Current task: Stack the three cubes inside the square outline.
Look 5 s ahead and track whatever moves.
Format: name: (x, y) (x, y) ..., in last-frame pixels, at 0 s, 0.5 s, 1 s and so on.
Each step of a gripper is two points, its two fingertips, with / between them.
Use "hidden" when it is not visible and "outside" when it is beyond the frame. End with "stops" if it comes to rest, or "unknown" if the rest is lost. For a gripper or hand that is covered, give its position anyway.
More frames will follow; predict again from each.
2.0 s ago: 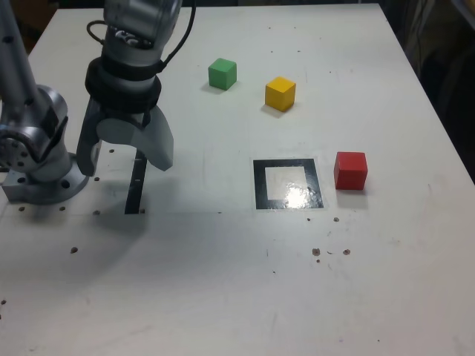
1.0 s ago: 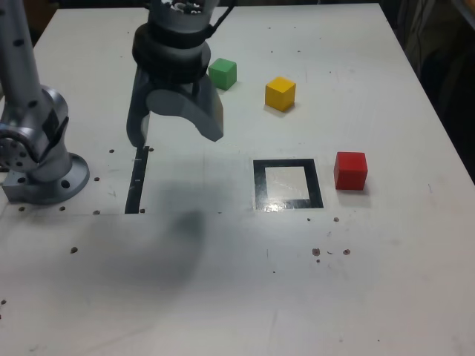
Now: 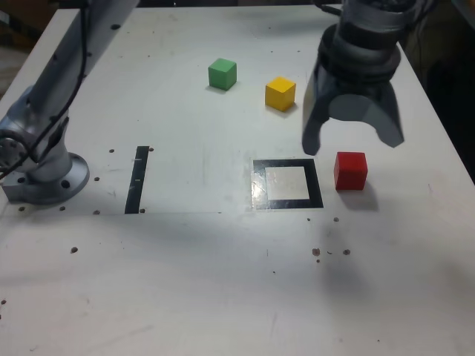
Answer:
red cube: (350, 171) (350, 171) (350, 171) (350, 171) (350, 173) (330, 149) (296, 144) (277, 158) (286, 163) (285, 171) (284, 173)
gripper: (378, 156)/(310, 142) (401, 167)/(333, 154) (376, 175)/(320, 162) (368, 183)/(329, 175) (355, 183)/(333, 178) (346, 168)/(334, 166) (299, 145)/(285, 143) (272, 167)/(259, 164) (287, 172)/(273, 170) (302, 180)/(271, 175) (320, 166)/(258, 153)

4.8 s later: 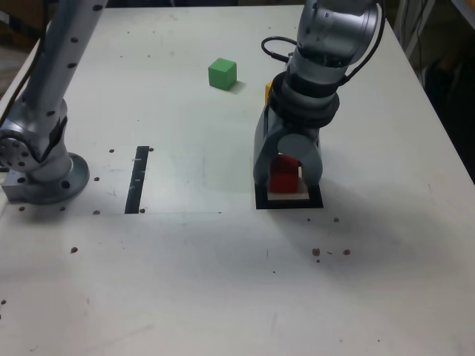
yellow cube: (281, 93) (281, 93) (281, 93) (281, 93) (281, 93) (280, 85) (280, 77) (279, 68) (270, 102) (273, 128) (279, 142)
gripper: (321, 186)/(266, 175) (320, 135)/(256, 121) (307, 84)/(248, 66) (305, 96)/(257, 72) (295, 109)/(258, 88) (281, 108)/(265, 100) (283, 103)/(272, 98) (280, 78)/(271, 75) (267, 114)/(255, 111) (271, 138)/(259, 136) (285, 152)/(274, 150)

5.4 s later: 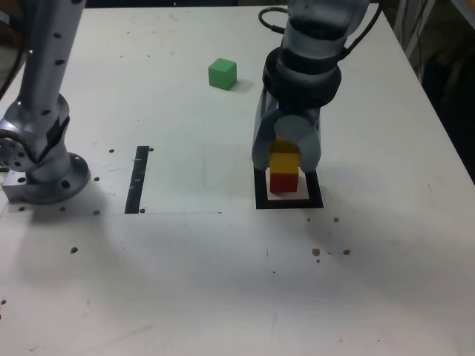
gripper: (286, 163)/(272, 160) (299, 160)/(272, 156) (320, 167)/(268, 158) (322, 125)/(253, 116) (283, 64)/(221, 51) (240, 45)/(187, 27) (252, 68)/(203, 48) (246, 94)/(201, 74) (240, 93)/(204, 77) (231, 87)/(213, 80) (223, 81)/(218, 78)

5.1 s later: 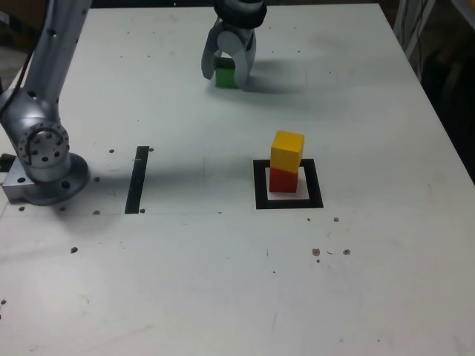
green cube: (227, 73) (232, 67) (253, 56) (266, 82) (278, 105) (284, 115) (289, 123) (292, 128) stops
gripper: (225, 80)/(220, 78) (230, 75)/(224, 73) (252, 67)/(244, 65) (266, 104)/(258, 103) (275, 114)/(267, 112) (280, 124)/(270, 122) (315, 141)/(272, 130) (331, 138)/(265, 121) (288, 102)/(213, 87) (206, 121)/(135, 109) (170, 159)/(106, 138)

